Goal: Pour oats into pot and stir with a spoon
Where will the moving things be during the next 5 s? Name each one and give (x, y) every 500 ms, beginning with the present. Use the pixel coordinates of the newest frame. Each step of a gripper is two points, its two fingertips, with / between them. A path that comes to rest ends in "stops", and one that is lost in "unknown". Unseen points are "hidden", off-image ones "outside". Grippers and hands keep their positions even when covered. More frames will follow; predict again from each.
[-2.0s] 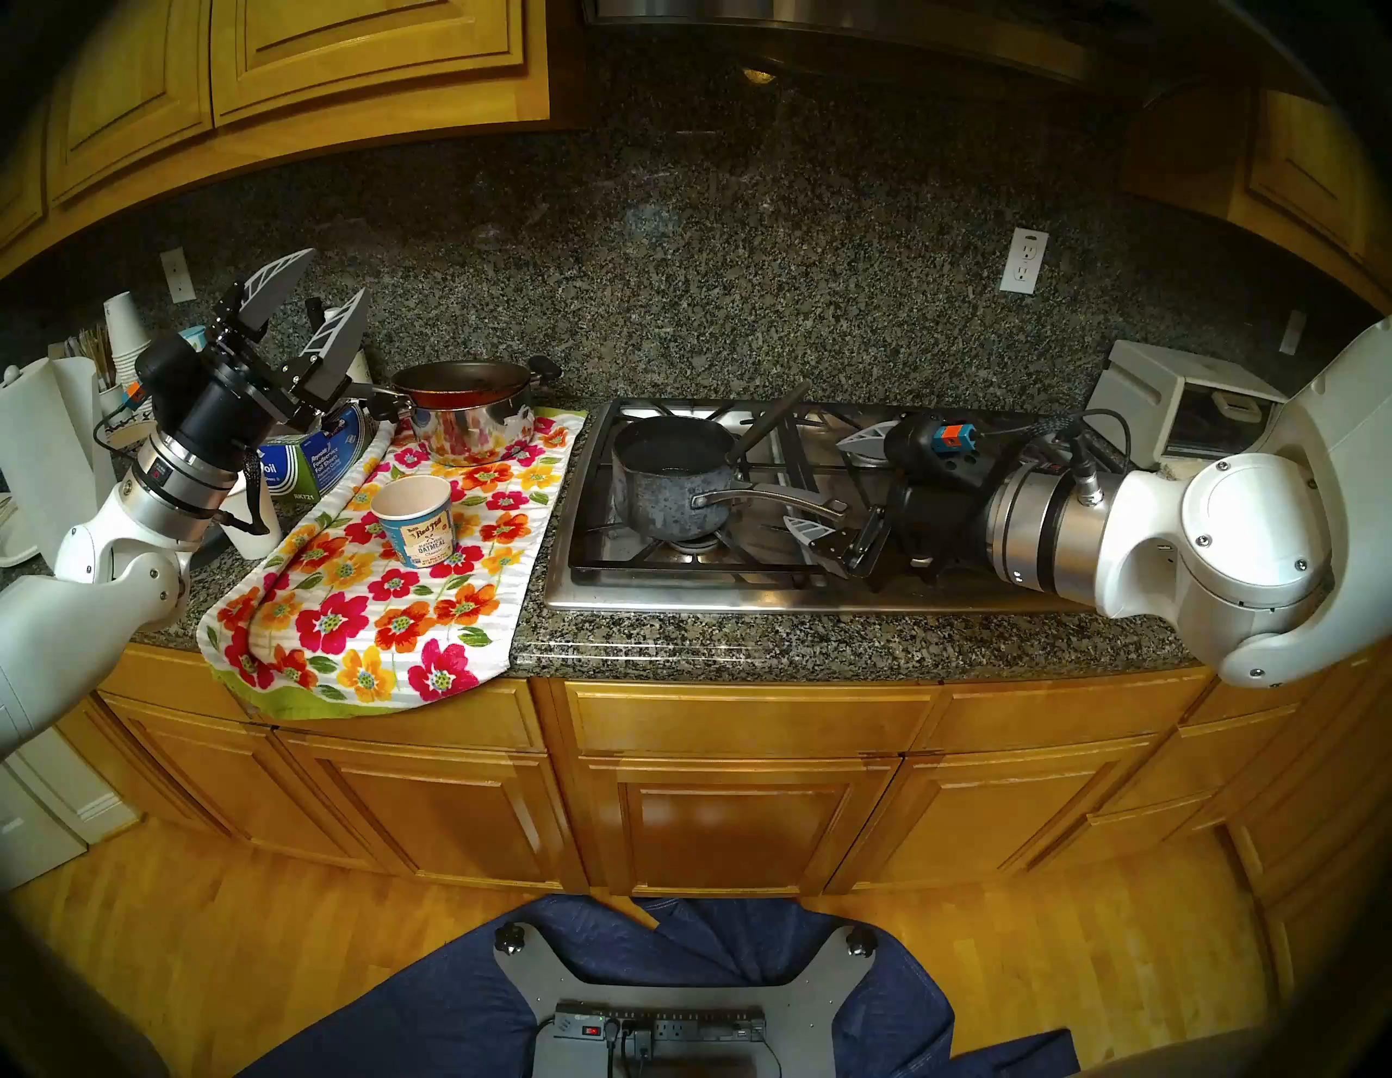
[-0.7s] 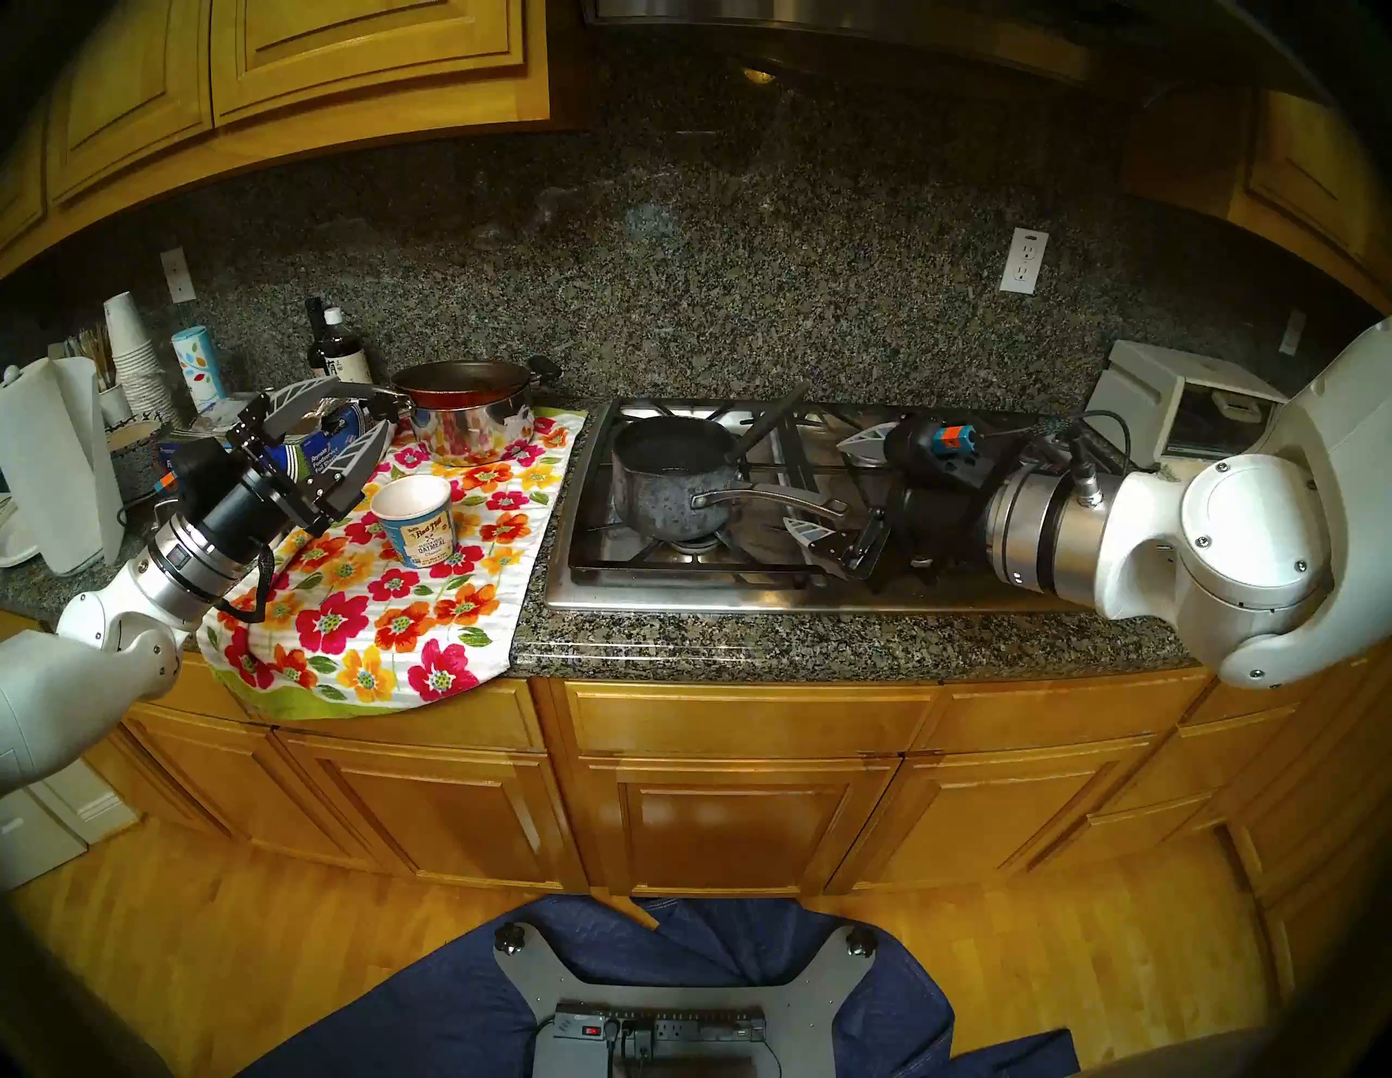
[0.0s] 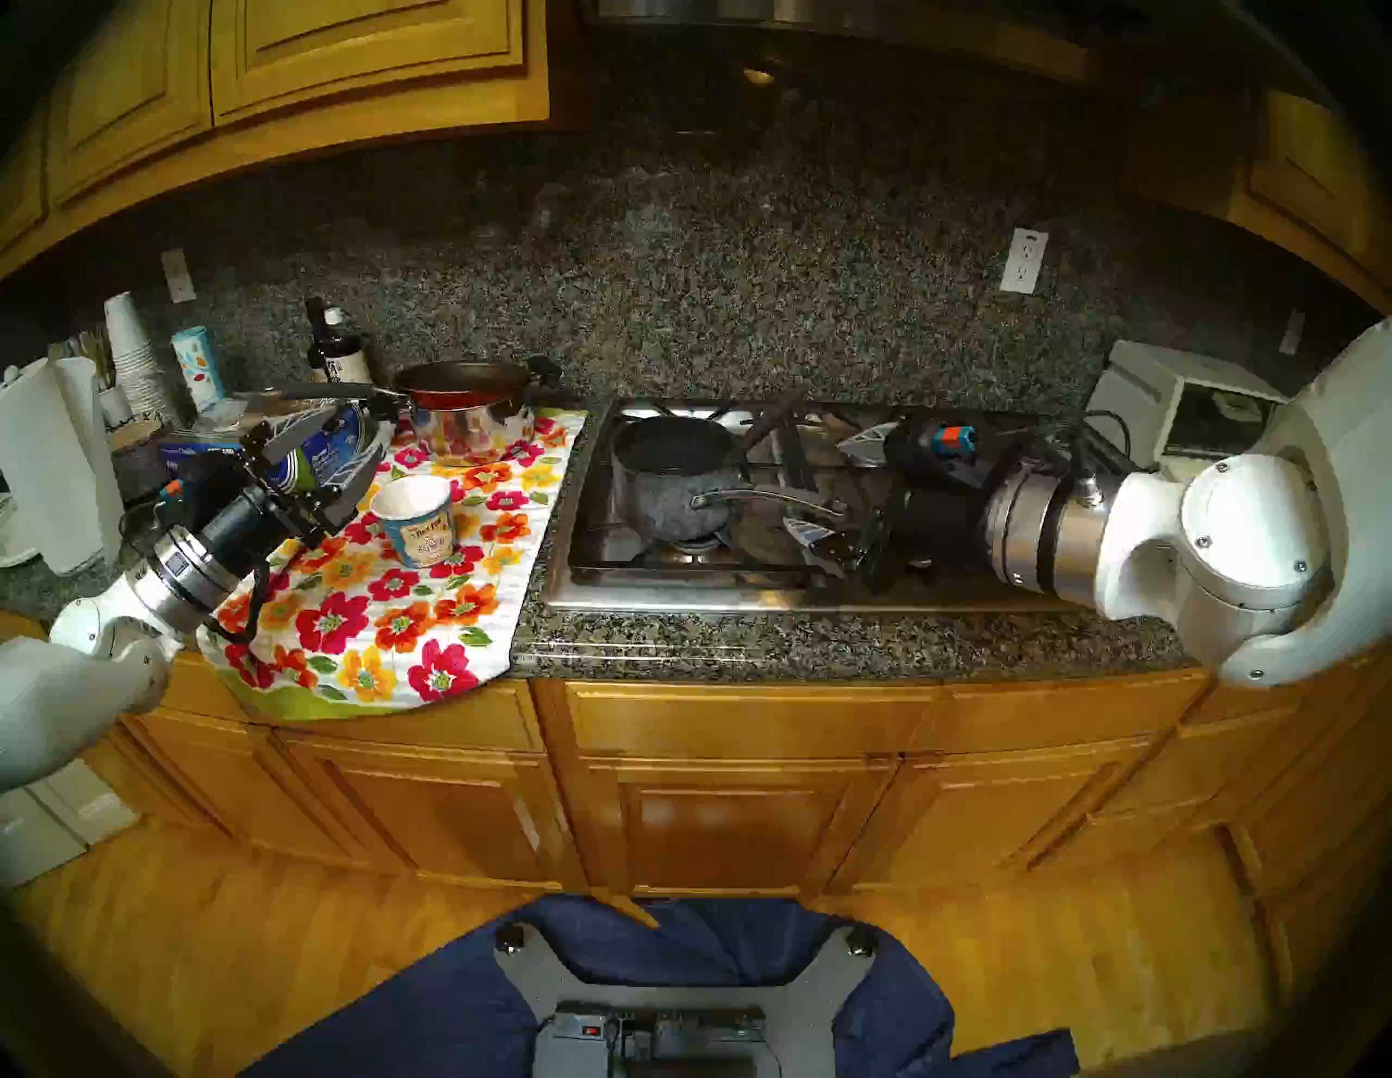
robot's left gripper: (300, 432)/(346, 470) (321, 489)/(362, 539) (316, 513)/(359, 559) (318, 504)/(362, 540) (320, 515)/(363, 550) (335, 533)/(376, 572) (340, 518)/(383, 548) (335, 523)/(377, 553) (352, 523)/(393, 553) (359, 519)/(400, 547) (353, 528)/(393, 558)

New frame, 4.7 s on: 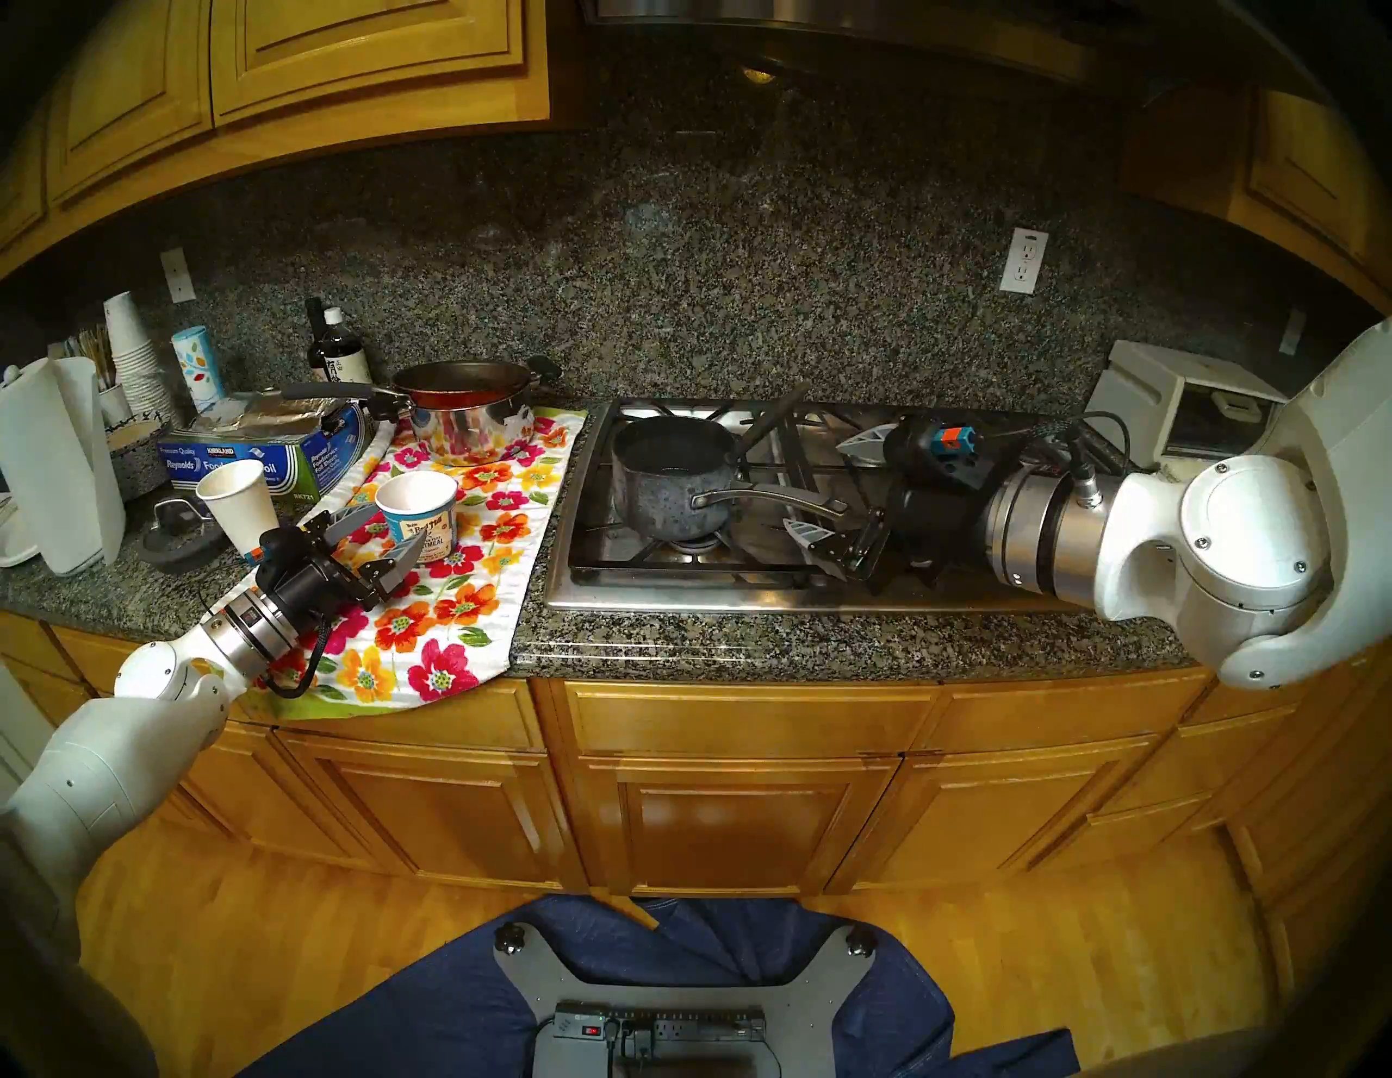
blue and white oats cup: (420, 517) (417, 518) (417, 518) (427, 512) (430, 512) (429, 502) (432, 475) (451, 446) (489, 426) (531, 416) (559, 413)
robot's left gripper: (358, 520)/(398, 549) (353, 527)/(393, 558) (362, 518)/(402, 549) (378, 510)/(417, 539) (386, 514)/(410, 532) (384, 511)/(405, 529) (381, 477)/(401, 496) (399, 448)/(419, 466) (432, 423)/(450, 442) (480, 409)/(497, 430) (509, 403)/(525, 425)

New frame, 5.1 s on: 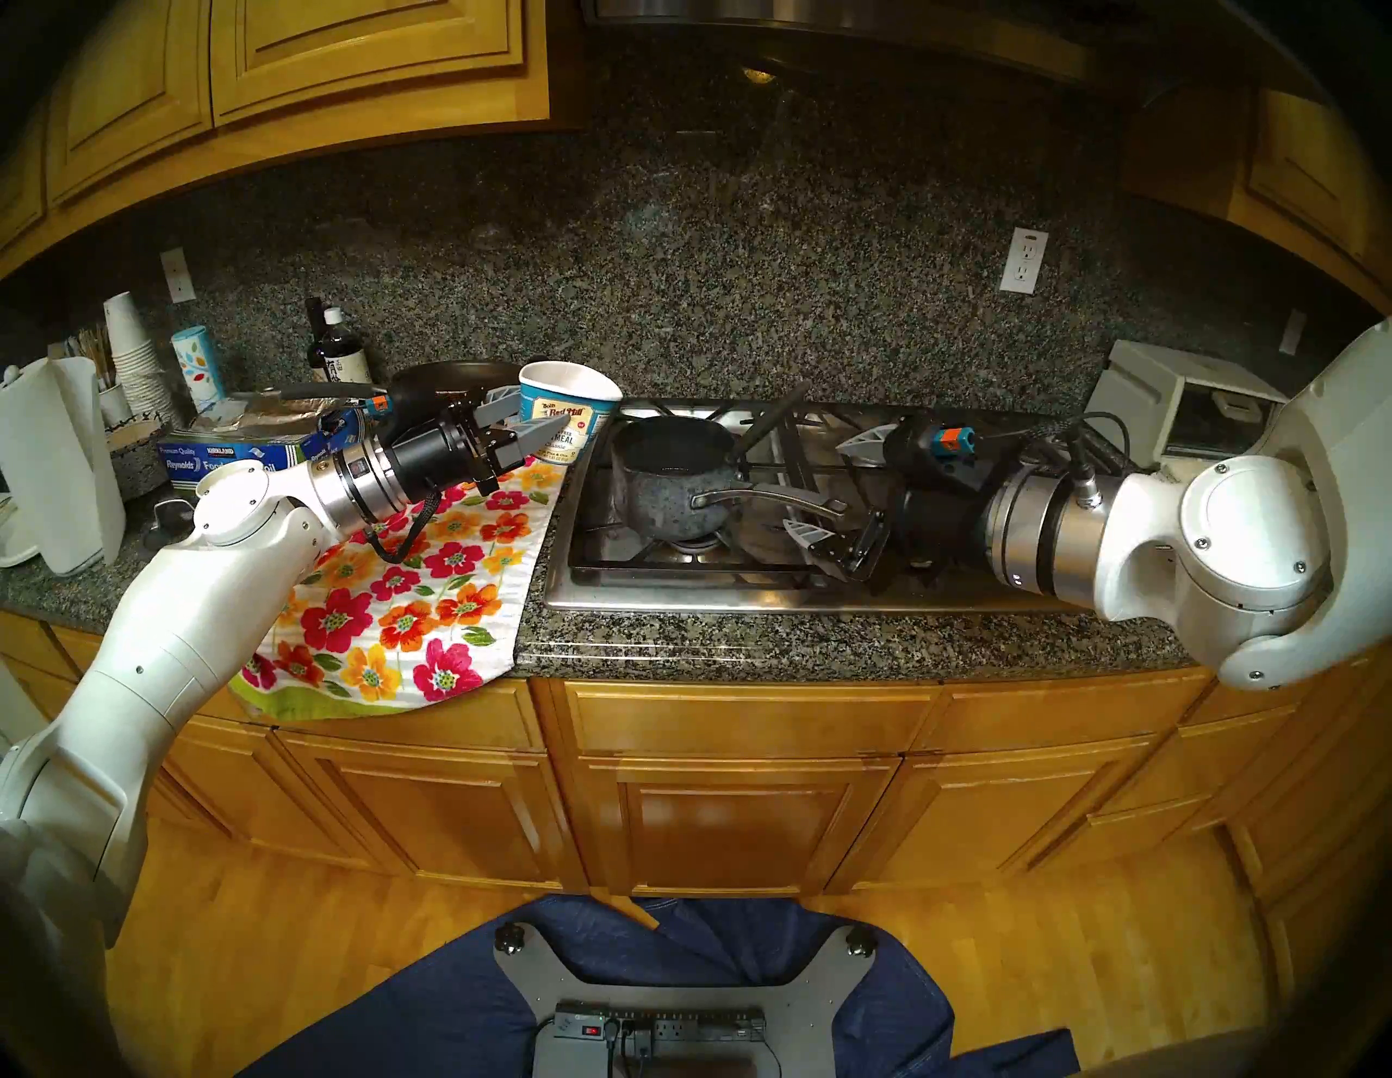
blue and white oats cup: (563, 413) (568, 419) (579, 405) (589, 402) (574, 406) (585, 400) (587, 391) (580, 382) (584, 386) (590, 386) (596, 387)
robot's left gripper: (512, 402)/(528, 425) (515, 407)/(529, 433) (527, 389)/(540, 416) (539, 383)/(549, 411) (525, 385)/(532, 414) (536, 376)/(540, 407) (542, 367)/(544, 398) (536, 353)/(539, 382) (540, 359)/(541, 389) (553, 357)/(553, 388) (560, 353)/(560, 385)

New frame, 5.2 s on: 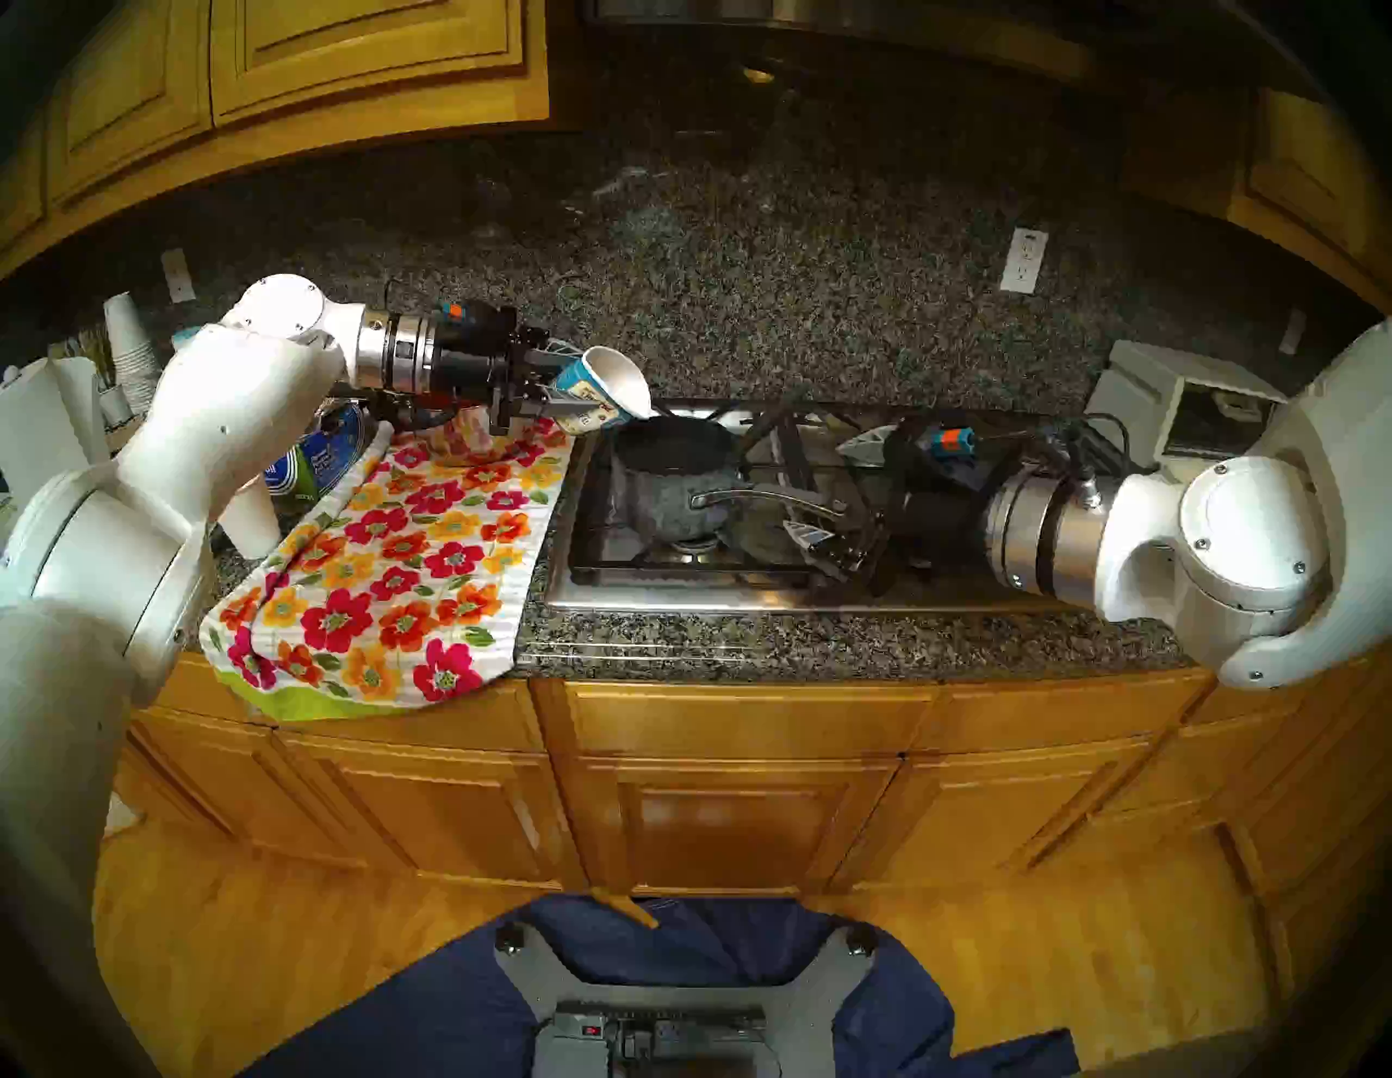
robot's left gripper: (562, 357)/(562, 389) (561, 367)/(559, 399) (557, 356)/(555, 389) (562, 349)/(559, 382) (573, 351)/(569, 384) (572, 350)/(567, 383) (566, 339)/(559, 373) (577, 336)/(569, 369) stops

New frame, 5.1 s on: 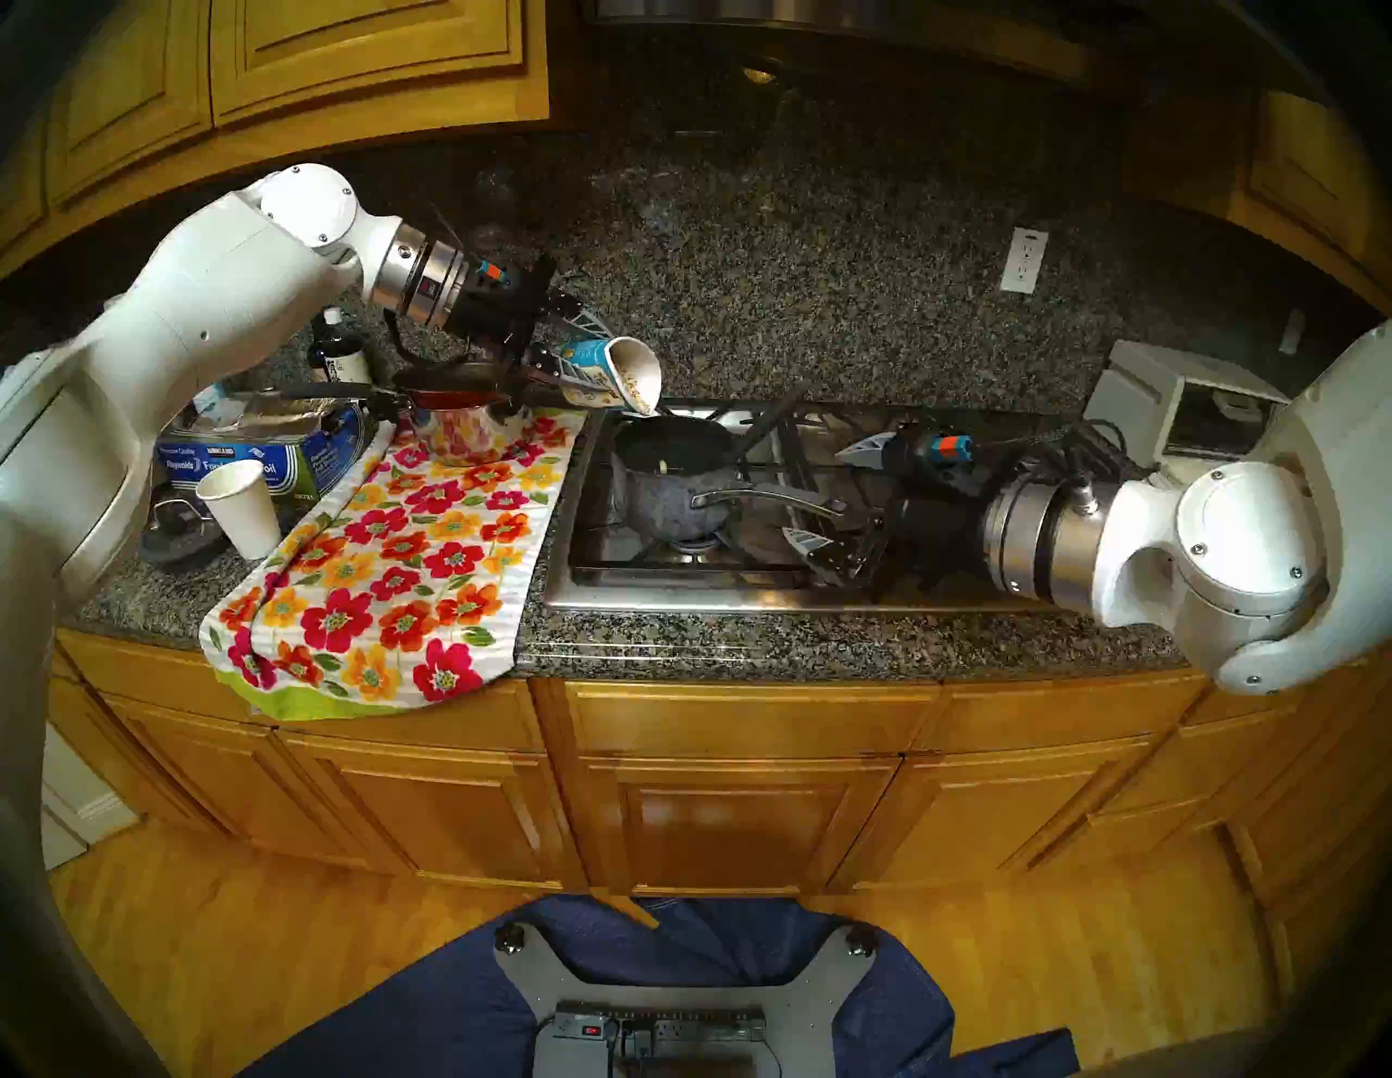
robot's left gripper: (586, 329)/(575, 364) (593, 346)/(582, 378) (595, 355)/(583, 386) (599, 354)/(585, 386) (611, 345)/(597, 377) (607, 339)/(592, 370) (597, 339)/(582, 370) (592, 346)/(575, 376) (598, 350)/(579, 378) (602, 357)/(580, 384) (605, 361)/(581, 385)

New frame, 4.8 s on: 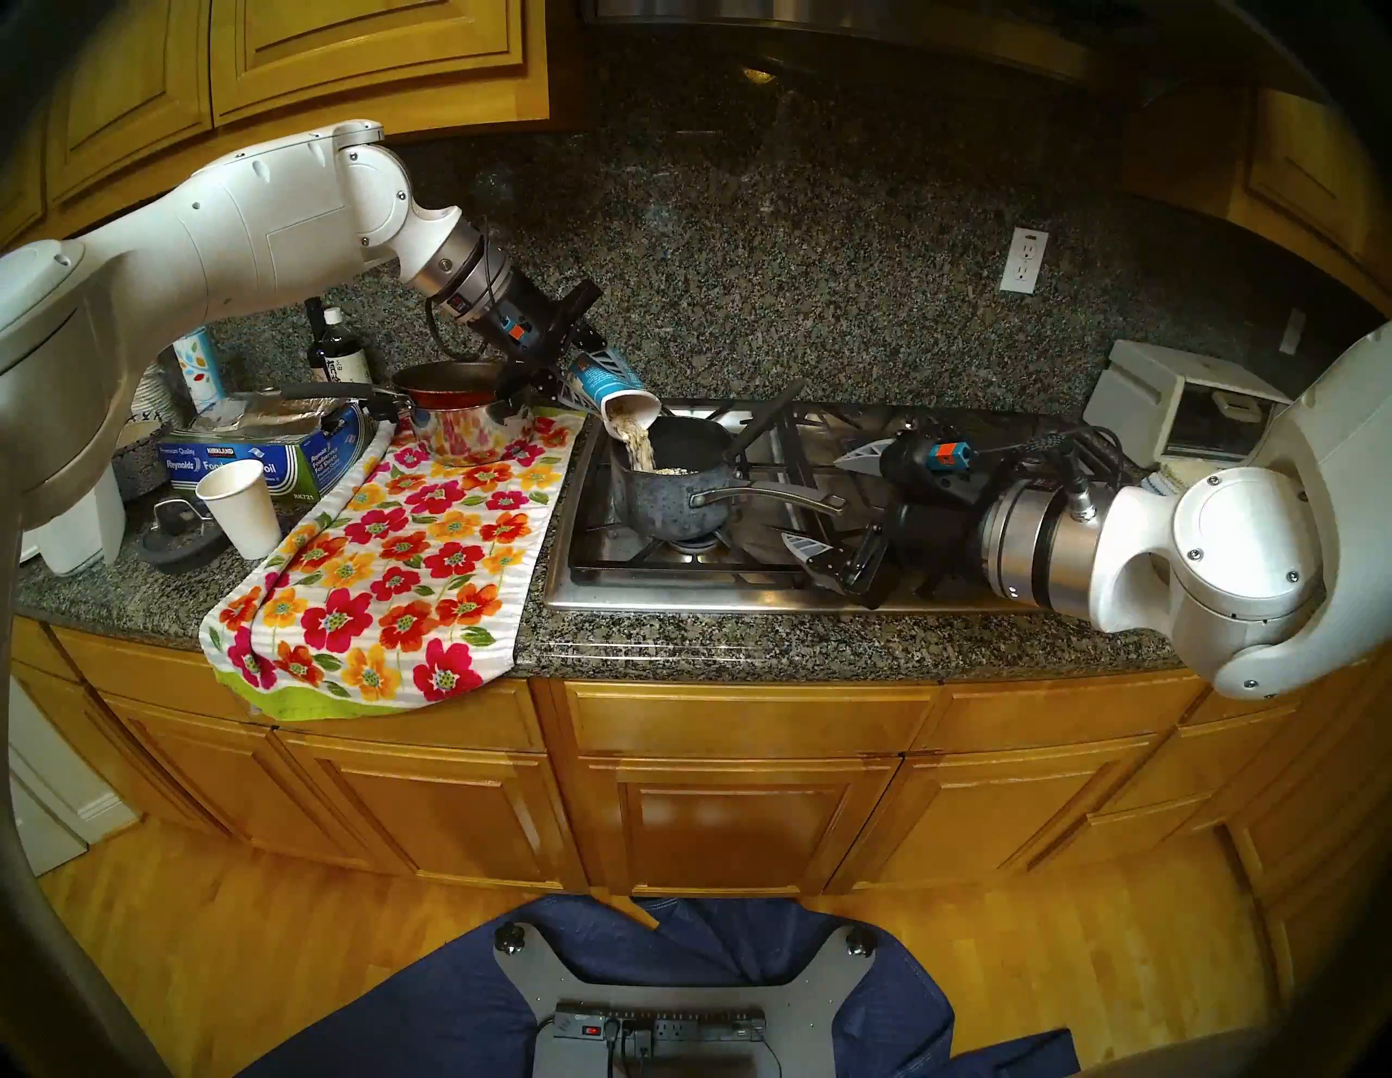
blue and white oats cup: (613, 391) (622, 396) (631, 391) (644, 383) (658, 374) (670, 346) (681, 312) (683, 263) (663, 210) (619, 192) (583, 189)
robot's left gripper: (601, 361)/(579, 386) (612, 361)/(587, 383) (626, 354)/(600, 376) (627, 349)/(599, 369) (642, 339)/(613, 361) (657, 309)/(630, 336) (657, 265)/(637, 300) (648, 222)/(637, 264) (610, 173)/(612, 216) (561, 158)/(571, 199) (501, 194)/(517, 228)

